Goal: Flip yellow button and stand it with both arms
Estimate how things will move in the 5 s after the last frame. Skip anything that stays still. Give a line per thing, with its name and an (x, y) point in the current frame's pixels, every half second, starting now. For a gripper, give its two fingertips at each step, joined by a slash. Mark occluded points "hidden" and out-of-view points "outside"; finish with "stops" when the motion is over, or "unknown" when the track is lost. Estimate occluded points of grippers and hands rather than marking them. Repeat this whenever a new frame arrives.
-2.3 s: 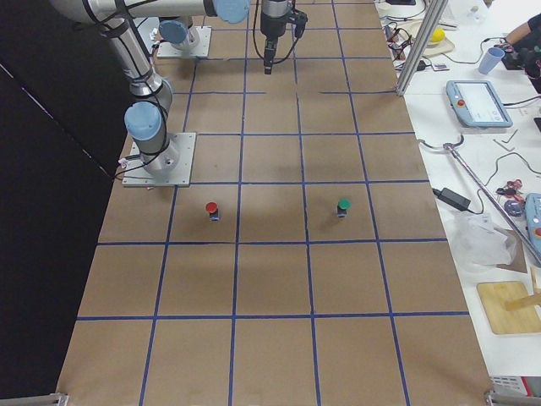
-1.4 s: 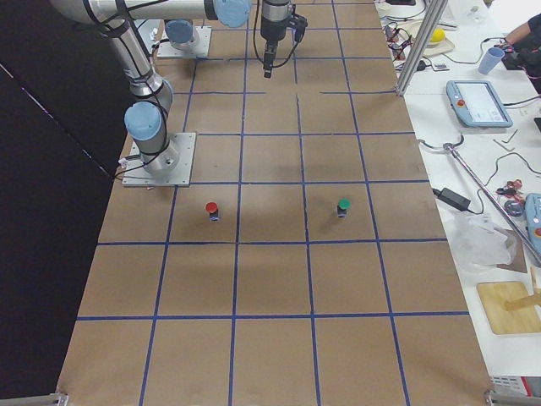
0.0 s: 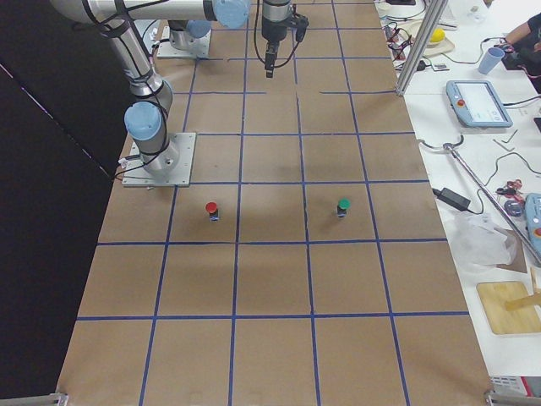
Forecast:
robot's left gripper: outside outside/(270, 4) (283, 2)/(270, 6) (284, 5)/(272, 8) (284, 6)/(273, 9) (281, 7)/(275, 9) (276, 4)/(271, 5) (279, 13)/(276, 11) (280, 11)/(279, 4) (277, 4)/outside (279, 1)/outside
robot's right gripper: (273, 61)/(269, 78) (273, 62)/(269, 78) (273, 61)/(268, 77) (271, 61)/(267, 77) (270, 62)/(266, 78) (268, 63)/(263, 79) (268, 65)/(263, 81) (284, 60)/(270, 75) (297, 32)/(276, 47) (300, 10)/(277, 23) (293, 0)/(270, 12)

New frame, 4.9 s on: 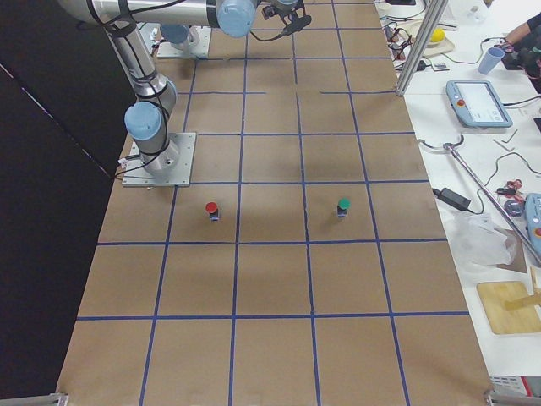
yellow push button: hidden hidden hidden hidden hidden hidden (280, 41) (283, 70) (283, 112) (280, 164) (277, 202)
robot's left gripper: (278, 1)/outside (279, 1)/outside (279, 1)/outside (279, 1)/outside (279, 2)/outside (279, 8)/outside (279, 19)/(280, 0) (284, 25)/(287, 16) (288, 14)/(289, 17) outside outside
robot's right gripper: (295, 2)/(272, 14) outside/(269, 9) outside/(270, 7) (287, 0)/(275, 5) outside/(276, 5) (290, 3)/(279, 8) (300, 37)/(291, 45) (297, 91)/(293, 101) (299, 140)/(301, 150) (285, 173)/(291, 182) (278, 192)/(286, 199)

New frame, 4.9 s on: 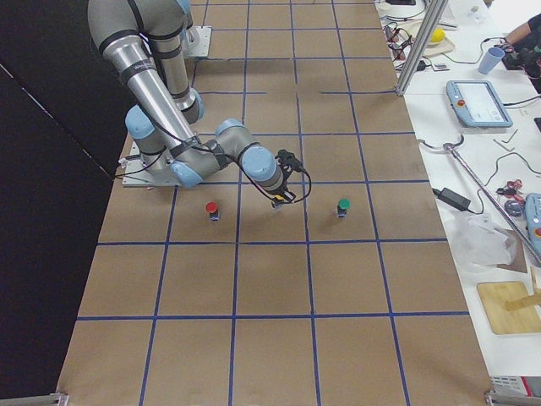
robot's right gripper: (278, 189)/(286, 196) (276, 196)/(286, 200) (273, 197)/(284, 200) (273, 197)/(283, 200) (271, 193)/(289, 200) (267, 192)/(287, 205) (271, 175)/(286, 195) (276, 120)/(279, 142) (277, 80)/(271, 99) (272, 61)/(266, 78) (269, 59)/(264, 76)

